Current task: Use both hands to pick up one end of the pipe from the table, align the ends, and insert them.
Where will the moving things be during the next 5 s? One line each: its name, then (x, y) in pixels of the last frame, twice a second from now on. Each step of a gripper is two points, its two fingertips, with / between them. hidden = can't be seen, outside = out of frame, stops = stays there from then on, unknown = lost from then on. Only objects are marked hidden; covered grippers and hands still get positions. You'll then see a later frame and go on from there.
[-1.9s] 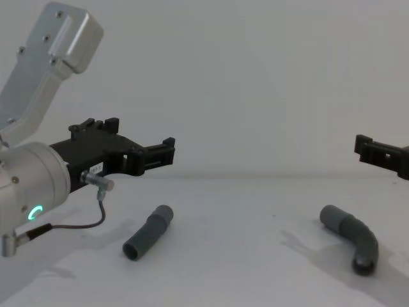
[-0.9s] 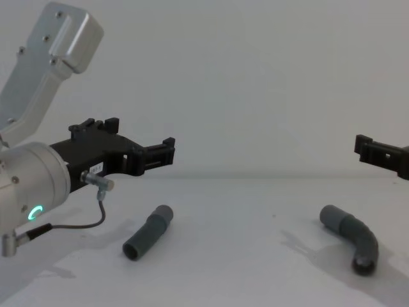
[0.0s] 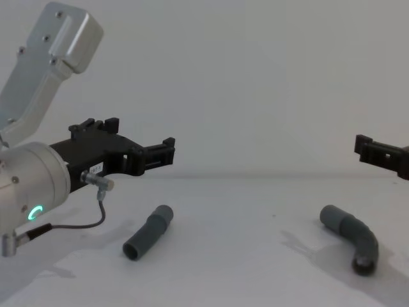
left gripper: (170, 143)/(113, 123) (170, 143)/(113, 123) (169, 155)/(114, 134) (166, 174)/(112, 153) (168, 190)/(116, 170) (173, 205)/(122, 185) (173, 214)/(124, 195) (173, 221)/(125, 203) (173, 223)/(126, 206) (172, 228)/(126, 212) (169, 231)/(128, 217)

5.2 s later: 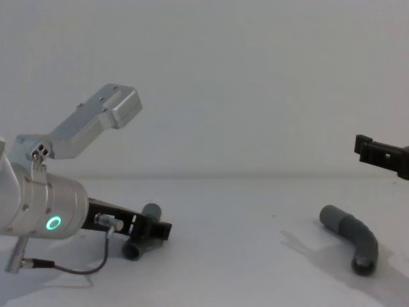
left gripper: (167, 232)/(129, 218) (161, 230)/(135, 221) (158, 229)/(138, 222) stops
right gripper: (360, 143)/(408, 126) (360, 143)/(408, 126) (357, 149)/(408, 131) (348, 175)/(404, 155) (347, 195)/(401, 176) (347, 207)/(401, 189) (332, 216)/(387, 199) (323, 222)/(378, 206) (322, 226)/(376, 210) (320, 231)/(374, 214) (319, 235)/(372, 219)

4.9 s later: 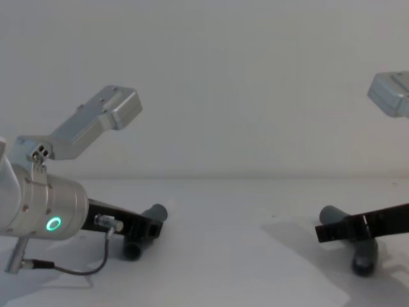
gray hose with white connector: (144, 230) (144, 230) (144, 230) (144, 230) (145, 229) (148, 212) (157, 179) (169, 151) (178, 145) (190, 148) (200, 149)
curved gray hose: (355, 236) (355, 236) (355, 236) (348, 240) (347, 238) (345, 220) (347, 195) (355, 182) (361, 175) (359, 171) (354, 172)
left gripper: (158, 229)/(139, 222) (158, 229)/(139, 222) (158, 229)/(139, 222) (158, 229)/(139, 222) (159, 229)/(140, 221) (166, 213)/(147, 204) (177, 181)/(159, 169) (189, 157)/(172, 141) (197, 154)/(183, 135) (207, 158)/(196, 137) (217, 160)/(207, 138)
right gripper: (320, 234)/(372, 217) (319, 239)/(371, 223) (325, 241)/(364, 227) (339, 239)/(353, 231) (338, 238)/(353, 230) (336, 221)/(352, 214) (336, 197)/(354, 187) (343, 186)/(359, 172) (350, 180)/(363, 163) (348, 176)/(361, 159) (344, 177)/(357, 159)

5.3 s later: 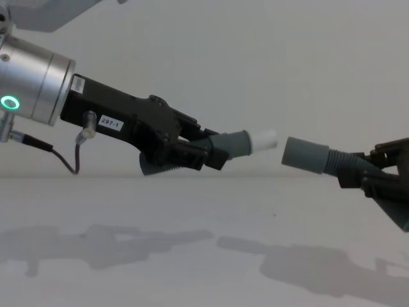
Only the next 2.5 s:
gray hose with white connector: (206, 150) (211, 154) (216, 158) (220, 162) (218, 165) (217, 168)
curved gray hose: (351, 173) (350, 170) (350, 167) stops
left gripper: (223, 160)/(213, 138) (228, 163)/(218, 141) (233, 167)/(223, 144) (236, 170)/(227, 147) (234, 173)/(225, 150) (232, 177)/(223, 153)
right gripper: (341, 178)/(355, 160) (339, 175)/(352, 156) (336, 172)/(350, 153) (334, 169)/(348, 150) stops

